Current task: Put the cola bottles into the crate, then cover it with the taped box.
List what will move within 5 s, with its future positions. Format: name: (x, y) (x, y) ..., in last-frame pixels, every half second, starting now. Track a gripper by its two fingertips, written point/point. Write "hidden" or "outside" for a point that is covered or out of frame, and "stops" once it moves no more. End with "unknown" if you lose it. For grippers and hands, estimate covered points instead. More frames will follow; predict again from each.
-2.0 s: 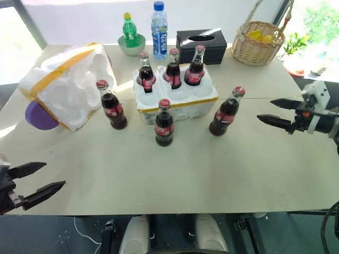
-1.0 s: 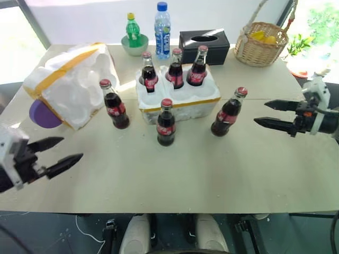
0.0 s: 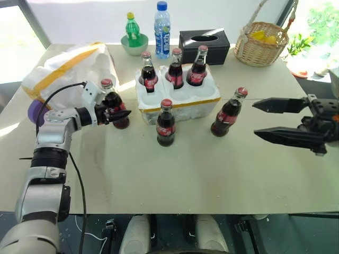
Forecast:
glass cola bottle: (115, 106) (117, 76) (145, 56) (165, 59) (185, 61) (186, 76) (188, 84) stops
glass cola bottle: (166, 124) (174, 123) (174, 123) (174, 123) (174, 123) (172, 123) (172, 123) (173, 123) (173, 123) (165, 114) (147, 62)
glass cola bottle: (228, 114) (237, 115) stops
white foam box with yellow tape: (72, 86) (82, 81) (82, 81) (82, 81) (82, 81) (79, 82) (78, 82) (80, 82) stops
left gripper: (119, 101)/(131, 111) (123, 73)/(137, 88) (152, 55)/(165, 65) (171, 57)/(183, 66) (190, 59)/(201, 66) (188, 70)/(200, 81) (178, 79)/(194, 92) (175, 97)/(186, 115) (177, 112)/(182, 131) (172, 111)/(178, 124) (151, 59)/(162, 68)
right gripper: (252, 105)/(254, 132) (249, 105)/(247, 129) (249, 107)/(243, 130) (248, 108)/(240, 130) (247, 108)/(236, 129) (247, 110)/(236, 130) (246, 110)/(236, 129) (242, 109)/(233, 129) stops

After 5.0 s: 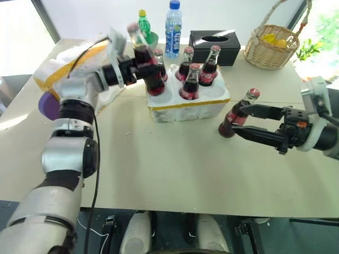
glass cola bottle: (189, 85) (187, 85) (185, 85) (185, 85) (184, 85) (180, 84) (176, 84) (176, 84) (181, 84) stops
glass cola bottle: (147, 62) (151, 76) (155, 90) (156, 88) (155, 88) (150, 88) (146, 88) (146, 88) (150, 88) stops
glass cola bottle: (236, 115) (234, 114) (231, 114) (231, 113) (227, 103) (211, 67) (201, 79) (200, 81) (203, 81) (207, 81) (207, 81)
white foam box with yellow tape: (81, 81) (78, 83) (76, 84) (76, 84) (75, 84) (70, 85) (65, 87) (65, 87) (69, 85) (69, 83) (68, 52)
left gripper: (151, 59)/(162, 68) (141, 54)/(149, 69) (131, 50)/(135, 69) (144, 92)/(150, 115) (146, 92)/(155, 116) (140, 86)/(150, 109) (135, 88)/(146, 110) (41, 93)/(60, 113) (16, 107)/(34, 119) (41, 103)/(55, 119) (39, 81)/(51, 91)
right gripper: (239, 108)/(231, 128) (248, 113)/(237, 129) (257, 117)/(243, 131) (244, 114)/(227, 121) (225, 98)/(210, 104) (206, 66)/(192, 74) (199, 76)/(184, 86) (244, 53)/(227, 69) (227, 84)/(225, 111) (232, 83)/(225, 107) (238, 90)/(230, 112)

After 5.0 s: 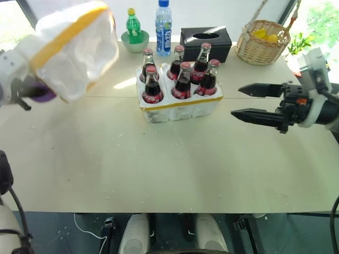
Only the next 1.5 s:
white foam box with yellow tape: (68, 52) (153, 41) (185, 49) (182, 69)
left gripper: (39, 81)/(51, 91) (108, 48)/(113, 57) (134, 45)/(139, 58) (128, 55)/(139, 74)
right gripper: (238, 90)/(230, 112) (249, 88)/(238, 108) (253, 86)/(241, 104) (253, 85)/(240, 101)

